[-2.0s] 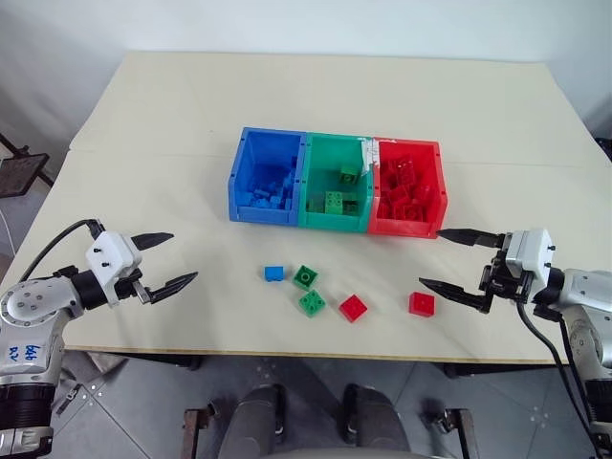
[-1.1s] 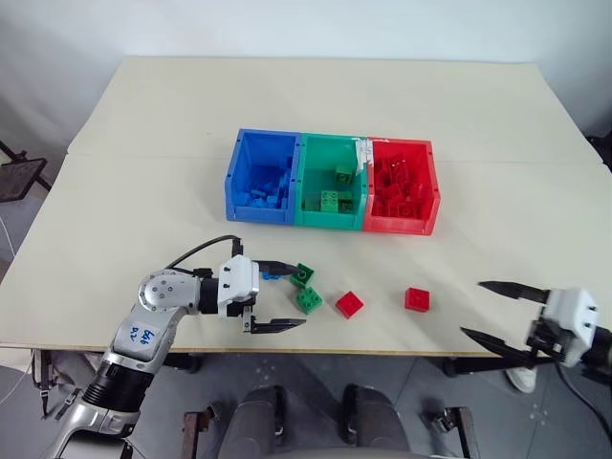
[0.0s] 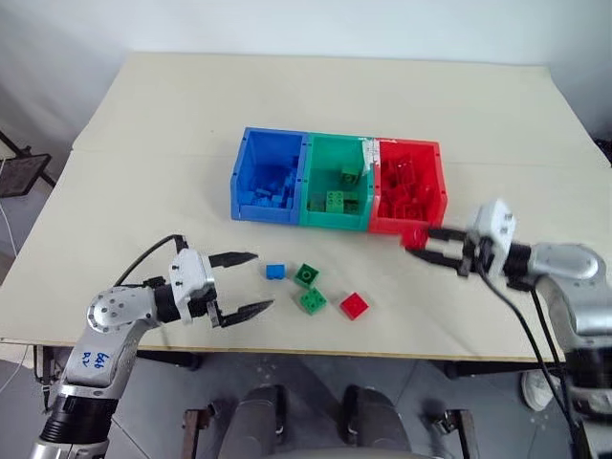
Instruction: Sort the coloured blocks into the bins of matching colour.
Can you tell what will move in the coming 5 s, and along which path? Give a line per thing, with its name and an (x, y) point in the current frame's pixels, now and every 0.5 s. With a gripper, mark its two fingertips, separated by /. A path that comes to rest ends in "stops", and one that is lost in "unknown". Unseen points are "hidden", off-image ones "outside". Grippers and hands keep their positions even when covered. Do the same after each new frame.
red block: (414, 238) (388, 175) (388, 179) (378, 177) (382, 177) (379, 176) (377, 175) (377, 174) (374, 174) (376, 174) (380, 175)
red block: (354, 306) (353, 310) (353, 308) (346, 306) (350, 309) (363, 273) (391, 192) (392, 170) (390, 171) (392, 171) (396, 172)
left gripper: (258, 255)/(274, 300) (236, 231)/(263, 269) (281, 250)/(292, 296) (285, 263)/(288, 310) (243, 271)/(255, 317) (246, 261)/(265, 305) (264, 227)/(288, 265) (258, 222)/(281, 262) (228, 252)/(244, 293) (264, 277)/(267, 328) (314, 281)/(305, 331)
right gripper: (421, 230)/(405, 249) (421, 148)/(394, 175) (468, 240)/(447, 282) (454, 261)/(444, 308) (359, 280)/(369, 321) (362, 264)/(364, 289) (407, 186)/(387, 206) (419, 171)/(392, 205) (430, 263)/(424, 311) (432, 257)/(425, 306) (428, 269)/(423, 319)

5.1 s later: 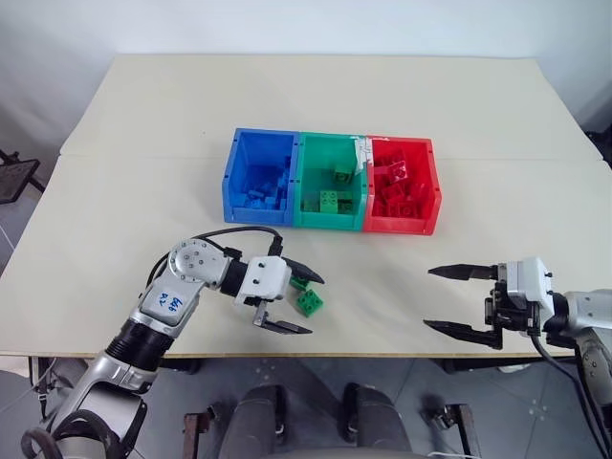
green block: (309, 303) (310, 303) (310, 285) (311, 246) (314, 178) (310, 179) (306, 187) (309, 187) (309, 187) (316, 188) (317, 188)
dark green block: (300, 278) (302, 279) (305, 277) (305, 275) (305, 274) (301, 275) (298, 275) (300, 275) (300, 275) (311, 270) (334, 182)
left gripper: (324, 282)/(313, 332) (325, 289)/(311, 324) (321, 273)/(314, 299) (318, 233)/(318, 257) (320, 154)/(336, 179) (290, 165)/(310, 202) (241, 224)/(253, 268) (249, 252)/(260, 296) (292, 258)/(312, 295) (302, 264)/(312, 283) (320, 178)/(336, 198)
right gripper: (427, 272)/(423, 321) (438, 283)/(435, 335) (432, 272)/(427, 322) (435, 253)/(421, 300) (459, 221)/(429, 261) (447, 219)/(421, 260) (417, 236)/(405, 285) (410, 251)/(406, 302) (426, 263)/(418, 314) (424, 260)/(415, 310) (456, 227)/(428, 267)

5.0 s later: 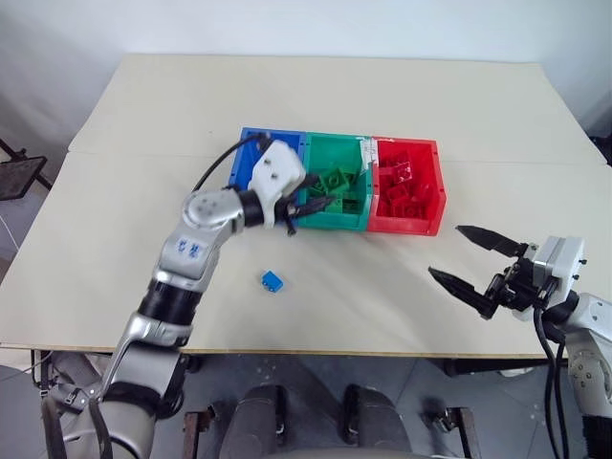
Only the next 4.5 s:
red block: (385, 176) (379, 174) (375, 174) (374, 174) (370, 173) (375, 174) (373, 173) (378, 175) (371, 173) (373, 174)
red block: (402, 173) (395, 171) (391, 171) (390, 171) (386, 170) (391, 171) (389, 171) (395, 172) (387, 170) (389, 171)
green block: (317, 188) (311, 186) stops
blue block: (273, 282) (266, 285) (264, 285) (263, 286) (260, 287) (266, 282) (263, 234) (263, 154) (258, 183) (260, 186)
left gripper: (320, 178)/(336, 198) (318, 151)/(339, 186) (221, 218)/(243, 259) (211, 253)/(219, 295) (271, 256)/(256, 301) (272, 274)/(265, 291) (260, 228)/(267, 246) (253, 145)/(271, 160) (225, 169)/(255, 203) (188, 241)/(207, 283)
right gripper: (456, 227)/(428, 267) (466, 213)/(431, 251) (404, 227)/(392, 275) (392, 249)/(391, 302) (411, 267)/(409, 318) (415, 273)/(409, 323) (410, 247)/(399, 294) (416, 215)/(392, 256) (416, 216)/(393, 260) (411, 230)/(399, 278)

